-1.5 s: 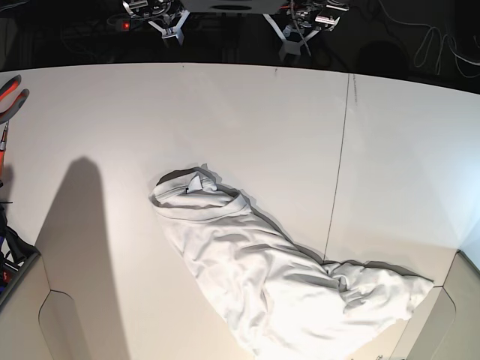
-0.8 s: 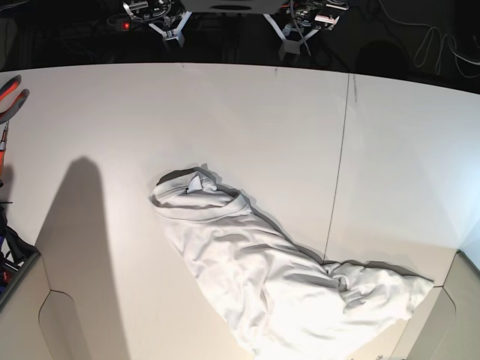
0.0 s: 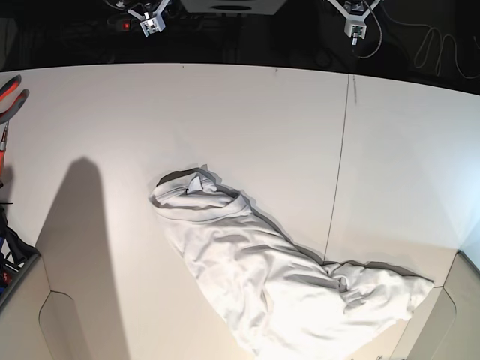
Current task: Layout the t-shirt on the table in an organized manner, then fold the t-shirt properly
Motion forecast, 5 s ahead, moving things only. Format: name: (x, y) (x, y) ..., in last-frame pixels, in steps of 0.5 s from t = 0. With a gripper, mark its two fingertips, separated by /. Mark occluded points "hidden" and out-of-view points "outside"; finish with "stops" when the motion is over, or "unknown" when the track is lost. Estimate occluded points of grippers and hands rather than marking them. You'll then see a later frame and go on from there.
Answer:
robot's left gripper: (335, 13)/(335, 13) (356, 3)/(355, 3) (367, 41)/(367, 41) (365, 119)/(364, 119) (371, 177)/(370, 177) (401, 196)/(375, 185) (413, 209)/(386, 200) (413, 208)/(387, 199) (413, 208)/(387, 199) (412, 211)/(386, 203) (413, 216)/(386, 208)
robot's right gripper: (173, 10)/(173, 10) outside (175, 26)/(174, 26) (166, 115)/(166, 115) (142, 246)/(142, 247) (146, 263)/(124, 263) (163, 247)/(144, 243) (155, 233)/(154, 233) (171, 262)/(170, 262) (161, 235)/(145, 232) (170, 226)/(169, 226)

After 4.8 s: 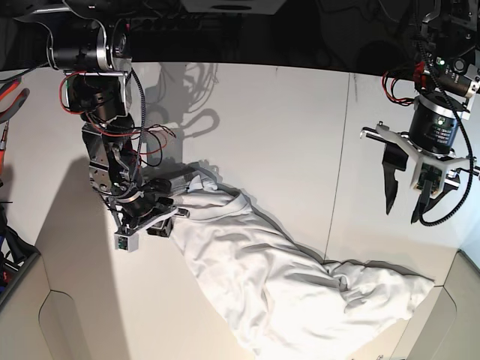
white t-shirt: (289, 282) (276, 264) (263, 246) (251, 229) (217, 221) (210, 219) (210, 219) (216, 207) (238, 179) (242, 168) (240, 161)
robot's left gripper: (413, 216)/(386, 208) (413, 216)/(386, 207) (413, 216)/(386, 207) (413, 216)/(386, 208) (415, 230)/(389, 223) (411, 254)/(390, 251) (422, 303)/(403, 307) (403, 299)/(387, 306) (395, 274)/(381, 280) (391, 258)/(377, 266) (375, 257)/(360, 263)
robot's right gripper: (168, 228)/(158, 226) (186, 249)/(185, 249) (198, 183)/(197, 183) (104, 166)/(103, 167) (29, 206)/(10, 209) (123, 256)/(101, 258) (227, 260)/(218, 263) (252, 196)/(251, 196) (281, 131)/(280, 131) (267, 116)/(267, 116) (262, 96)/(261, 97)

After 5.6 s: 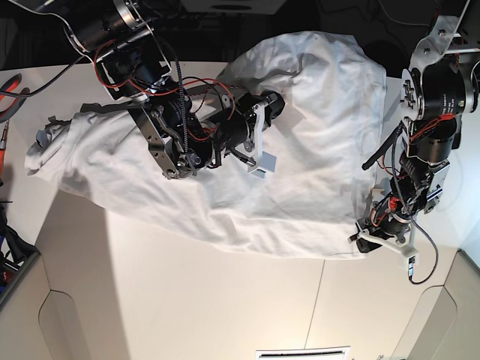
robot's left gripper: (377, 241)/(362, 247) (364, 246)/(349, 251) (346, 248)/(341, 249) (378, 256)/(370, 257) (373, 242)/(365, 243) (372, 246)/(364, 247) (384, 242)/(364, 245) (369, 239)/(350, 244) (349, 241)/(346, 241) stops
robot's right gripper: (262, 88)/(261, 88) (264, 87)/(263, 88) (264, 87)/(264, 87) (264, 86)/(264, 87) (264, 86)/(264, 86) (264, 86)/(264, 86) (264, 86)/(264, 86) (264, 86)/(264, 86) (264, 86)/(264, 86) (270, 105)/(262, 109) (193, 255)/(183, 256)

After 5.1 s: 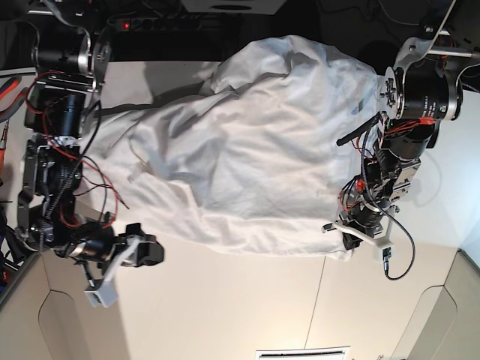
white t-shirt: (235, 159) (235, 159) (235, 159) (241, 205) (248, 262) (255, 319) (251, 305) (244, 274) (236, 247) (224, 233) (222, 223)
robot's left gripper: (349, 241)/(347, 241) (349, 241)/(346, 241) (349, 241)/(346, 242) (339, 242)/(337, 242) (364, 288)/(362, 288) outside outside (424, 285)/(423, 286) (420, 255)/(419, 256) (418, 231)/(417, 232) (417, 215)/(416, 216)
robot's right gripper: (159, 255)/(148, 256) (72, 190)/(59, 188) (51, 184)/(38, 180) (59, 178)/(58, 178) (72, 235)/(70, 234) outside (88, 305)/(87, 305) (97, 223)/(96, 223) (91, 216)/(89, 216) (62, 168)/(61, 169) (64, 158)/(63, 158)

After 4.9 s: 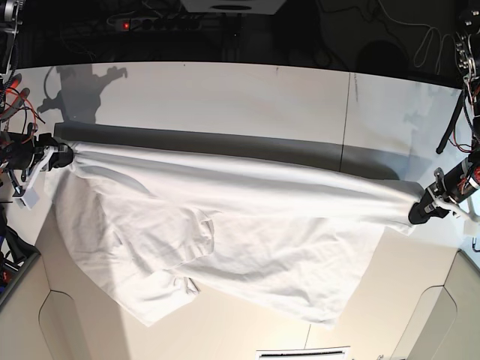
white t-shirt: (222, 223) (222, 220) (222, 218) (222, 218) (222, 218) (226, 214) (232, 208) (238, 204) (238, 204) (241, 199) (238, 186)
robot's left gripper: (417, 217)/(416, 218) (426, 224)/(419, 230) (438, 255)/(430, 260) (383, 222)/(382, 222) (337, 199)/(337, 199) (333, 184)/(333, 184) (352, 164)/(352, 164) (357, 157)/(356, 157) (357, 155)/(356, 155) (359, 146)/(359, 146) (360, 129)/(359, 129)
robot's right gripper: (66, 159)/(64, 159) (67, 158)/(54, 160) (43, 212)/(39, 213) (113, 157)/(113, 157) (80, 159)/(80, 159) (90, 128)/(90, 128) (92, 124)/(92, 124) (114, 158)/(114, 158) (125, 153)/(125, 154) (130, 137)/(130, 137) (132, 108)/(132, 108)

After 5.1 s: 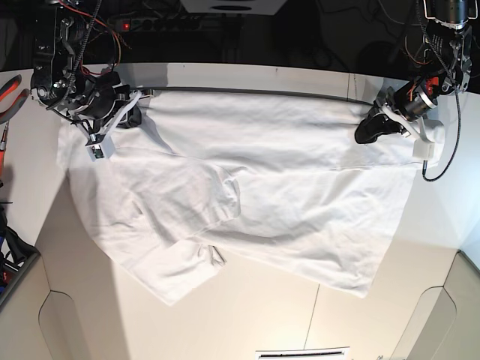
robot's left gripper: (360, 129)/(359, 129) (356, 142)/(356, 142) (356, 164)/(352, 163) (360, 165)/(350, 162) (361, 168)/(351, 165) (362, 168)/(351, 165) (362, 168)/(351, 165) (393, 186)/(384, 186) (409, 188)/(401, 189) (409, 188)/(401, 189) (395, 195)/(391, 195)
robot's right gripper: (132, 102)/(132, 102) (131, 113)/(131, 113) (128, 147)/(127, 147) (126, 222)/(108, 225) (143, 230)/(126, 228) (167, 229)/(149, 228) (161, 228)/(160, 228) (192, 200)/(191, 200) (250, 142)/(249, 142) (252, 135)/(238, 144) (212, 167)/(212, 167)

